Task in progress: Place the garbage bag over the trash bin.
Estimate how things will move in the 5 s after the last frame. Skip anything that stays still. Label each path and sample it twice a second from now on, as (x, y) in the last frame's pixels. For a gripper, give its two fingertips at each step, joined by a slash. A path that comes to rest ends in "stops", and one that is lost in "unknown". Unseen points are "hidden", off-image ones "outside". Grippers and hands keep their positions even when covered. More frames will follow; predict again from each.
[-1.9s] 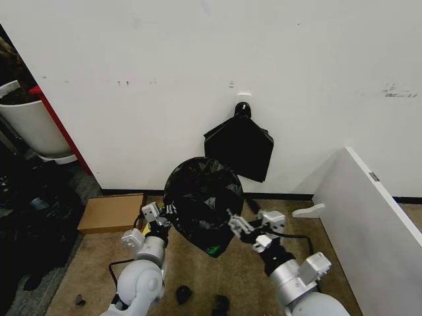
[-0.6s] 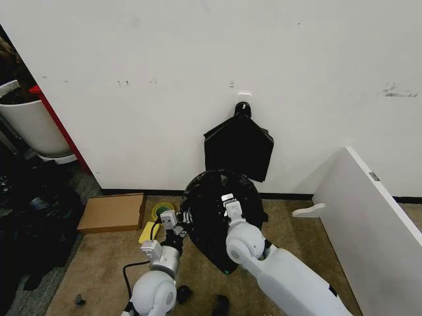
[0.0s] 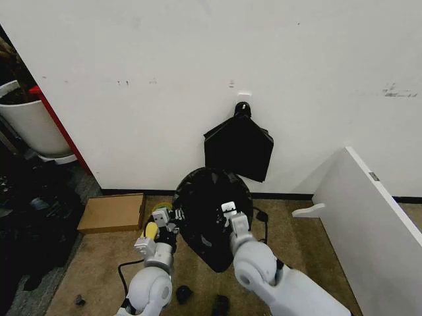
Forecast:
black garbage bag: (212, 217) (214, 217) (213, 216) (211, 214) (209, 211) (202, 213) (207, 224) (211, 227) (205, 220) (186, 197) (170, 185)
white trash bin: (213, 211) (215, 212) (213, 212) (211, 210) (209, 209) (203, 210) (210, 212) (214, 213) (209, 208) (193, 193) (184, 185)
robot's left gripper: (179, 199)/(180, 199) (183, 203)/(183, 203) (184, 205)/(184, 205) (185, 206)/(185, 206) (177, 201)/(177, 201) (173, 197)/(173, 197) (179, 200)/(179, 200) (184, 202)/(184, 202) (182, 200)/(182, 200) (160, 200)/(160, 199) (152, 201)/(152, 201)
robot's right gripper: (222, 208)/(222, 208) (208, 192)/(208, 192) (219, 181)/(219, 181) (222, 179)/(221, 179) (202, 189)/(202, 189) (222, 172)/(213, 177) (249, 181)/(230, 194) (250, 177)/(232, 194) (258, 152)/(236, 164) (255, 168)/(228, 175) (233, 196)/(211, 205)

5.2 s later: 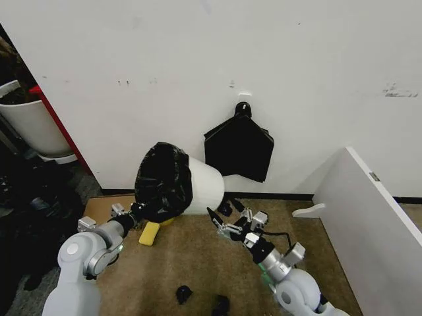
black garbage bag: (164, 183) (176, 188) (182, 189) (186, 188) (189, 188) (190, 186) (188, 184) (183, 182) (181, 184) (180, 188) (186, 186)
white trash bin: (183, 184) (193, 187) (200, 189) (203, 187) (205, 187) (207, 186) (202, 183) (193, 179) (187, 181) (183, 186) (190, 184)
robot's left gripper: (152, 203)/(152, 203) (165, 205)/(165, 205) (170, 206)/(170, 206) (174, 205)/(174, 205) (173, 204)/(173, 204) (176, 206)/(176, 206) (179, 206)/(179, 205) (173, 202)/(173, 202) (170, 208)/(170, 208) (162, 206)/(162, 206) (170, 205)/(170, 205)
robot's right gripper: (226, 199)/(210, 210) (229, 191)/(207, 201) (223, 195)/(202, 206) (227, 194)/(205, 205) (225, 197)/(205, 211) (224, 193)/(204, 206) (236, 192)/(213, 202) (249, 194)/(226, 202) (268, 184)/(242, 187) (252, 185)/(228, 192) (239, 195)/(216, 210)

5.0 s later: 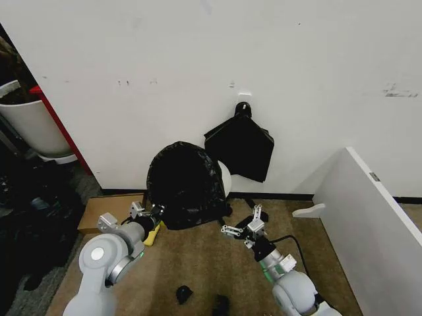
black garbage bag: (186, 186) (186, 188) (188, 201) (194, 228) (198, 245) (200, 241) (204, 241) (206, 255) (212, 247) (216, 249) (211, 251)
white trash bin: (190, 184) (189, 185) (191, 199) (195, 227) (199, 242) (202, 238) (205, 238) (208, 251) (214, 244) (218, 247) (212, 249)
robot's left gripper: (170, 205)/(170, 205) (174, 205)/(174, 205) (171, 216)/(171, 216) (169, 240)/(169, 240) (171, 241)/(171, 241) (177, 226)/(177, 226) (181, 228)/(181, 228) (185, 237)/(185, 237) (184, 222)/(184, 222) (188, 250)/(188, 250) (183, 252)/(185, 251)
robot's right gripper: (239, 195)/(216, 210) (246, 193)/(223, 205) (292, 185)/(263, 189) (276, 179)/(246, 185) (274, 179)/(244, 186) (272, 180)/(243, 187) (269, 180)/(240, 187) (270, 180)/(241, 188) (268, 180)/(239, 188) stops

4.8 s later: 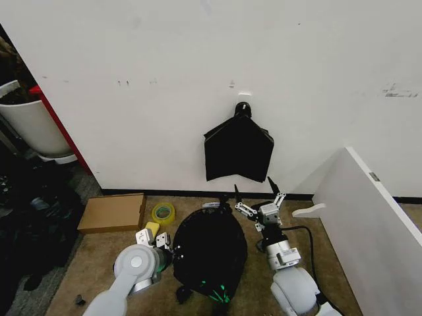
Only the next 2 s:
black garbage bag: (210, 255) (213, 246) (220, 246) stops
white trash bin: (211, 252) (214, 244) (220, 244) stops
robot's left gripper: (183, 255)/(183, 255) (177, 251)/(186, 246) (150, 214)/(174, 207) (135, 191)/(163, 186) (122, 182)/(152, 178)
robot's right gripper: (266, 179)/(237, 187) (266, 177)/(238, 185) (277, 179)/(250, 181) (297, 179)/(266, 181) (311, 192)/(280, 192)

